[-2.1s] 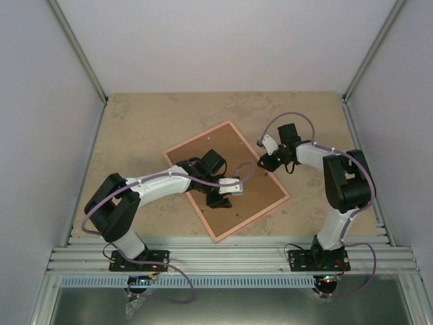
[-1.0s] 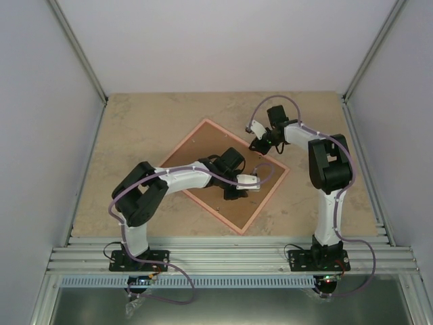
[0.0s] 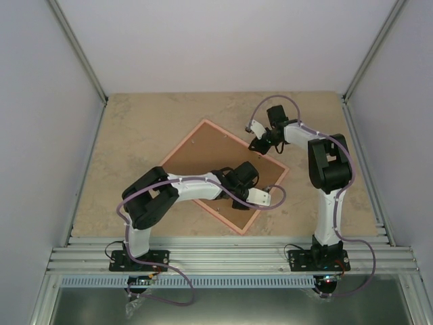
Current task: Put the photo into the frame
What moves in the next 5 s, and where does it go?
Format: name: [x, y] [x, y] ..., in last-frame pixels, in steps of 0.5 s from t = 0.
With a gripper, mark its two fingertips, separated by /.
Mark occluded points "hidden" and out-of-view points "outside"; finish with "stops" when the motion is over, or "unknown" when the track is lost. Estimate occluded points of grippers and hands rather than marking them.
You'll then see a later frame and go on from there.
pink picture frame with photo: [223, 173] [223, 174] [224, 175] [224, 177] [227, 180] [230, 183] stops
robot's left gripper: [256, 200]/[255, 204] [258, 205]/[258, 208] [246, 189]/[247, 198] [185, 144]/[194, 150] [180, 148]/[190, 151] [186, 153]/[196, 156] [186, 153]/[194, 155] [186, 153]/[194, 157] [186, 153]/[191, 156] [184, 152]/[190, 156] [185, 155]/[193, 158]
robot's right gripper: [250, 149]/[251, 147] [249, 149]/[250, 147] [249, 149]/[250, 147] [249, 151]/[250, 148] [251, 154]/[252, 152] [251, 153]/[254, 145] [230, 155]/[232, 149] [227, 178]/[229, 174] stops

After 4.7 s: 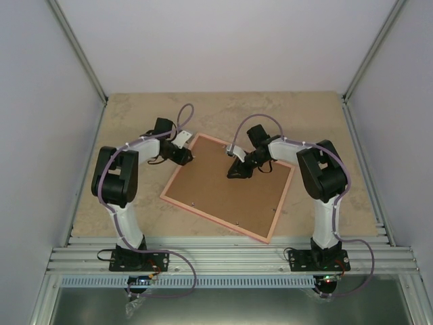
pink picture frame with photo: [231, 183] [231, 183] [231, 183] [231, 183] [231, 183] [231, 183] [231, 183] [232, 182] [236, 170] [229, 151] [228, 148]
robot's left gripper: [185, 155]/[192, 159] [187, 153]/[196, 157] [188, 151]/[193, 153] [188, 150]/[191, 152] [185, 148]/[192, 154] [180, 147]/[190, 156] [162, 180]/[170, 192] [158, 194]/[164, 203] [173, 152]/[180, 158] [174, 135]/[184, 140] [196, 140]/[206, 149]
robot's right gripper: [229, 177]/[230, 173] [229, 176]/[230, 173] [229, 176]/[230, 173] [229, 176]/[230, 173] [230, 174]/[231, 171] [231, 172]/[233, 168] [251, 149]/[257, 140] [269, 147]/[277, 140] [268, 156]/[277, 150] [262, 165]/[269, 163] [267, 152]/[276, 151]

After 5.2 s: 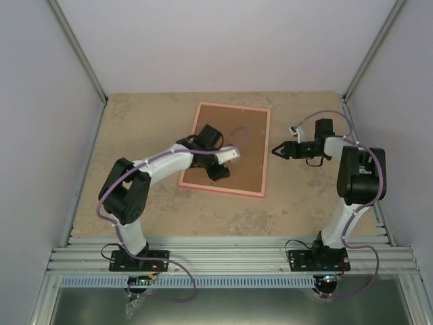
pink picture frame with photo: [228, 148] [228, 148] [226, 148] [226, 149] [228, 152] [230, 154] [234, 151] [244, 130] [257, 95] [223, 123] [234, 142]
robot's left gripper: [223, 163]/[228, 175] [237, 183]/[238, 194] [240, 189]/[240, 192] [243, 188]/[243, 191] [246, 192]/[246, 195] [248, 197]/[248, 200] [244, 183]/[245, 198] [191, 126]/[208, 146] [138, 112]/[164, 116] [121, 112]/[148, 111] [118, 113]/[145, 111]
robot's right gripper: [273, 151]/[281, 152] [273, 155]/[281, 157] [273, 154]/[281, 157] [268, 154]/[273, 160] [256, 154]/[259, 162] [256, 156]/[257, 161] [260, 151]/[261, 154] [269, 128]/[270, 129] [279, 97]/[282, 94] [249, 130]/[251, 125] [240, 151]/[240, 146]

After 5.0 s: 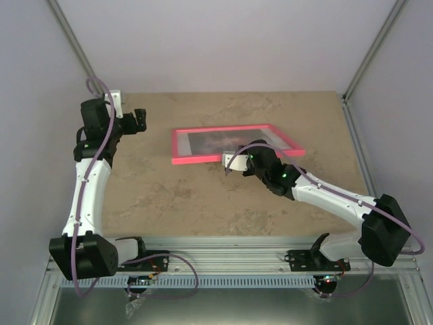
pink picture frame with photo: [235, 144] [233, 156] [229, 162] [229, 164] [229, 165] [229, 165] [229, 165] [229, 165] [227, 162] [226, 156] [223, 153]
robot's left gripper: [118, 113]/[145, 111] [119, 114]/[145, 112] [120, 115]/[146, 113] [128, 118]/[152, 117] [154, 136]/[174, 141] [170, 155]/[187, 165] [175, 133]/[193, 141] [181, 126]/[199, 130] [182, 129]/[199, 134] [176, 145]/[193, 152] [175, 170]/[191, 179]
robot's right gripper: [240, 151]/[240, 146] [238, 173]/[239, 164] [232, 195]/[232, 175] [233, 202]/[231, 176] [262, 169]/[270, 148] [267, 158]/[276, 144] [258, 207]/[257, 189] [260, 227]/[257, 208] [258, 214]/[257, 197] [258, 188]/[264, 177] [254, 173]/[261, 166]

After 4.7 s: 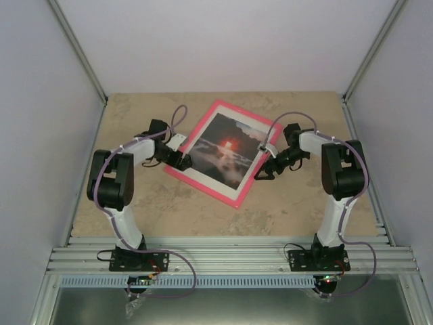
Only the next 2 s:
robot's left gripper: [175, 158]/[192, 166] [176, 177]/[192, 187] [179, 184]/[195, 196] [162, 129]/[182, 140] [131, 136]/[154, 138]
robot's right gripper: [255, 178]/[262, 170] [254, 174]/[261, 167] [257, 177]/[265, 169] [276, 143]/[287, 134] [310, 138]/[324, 130]

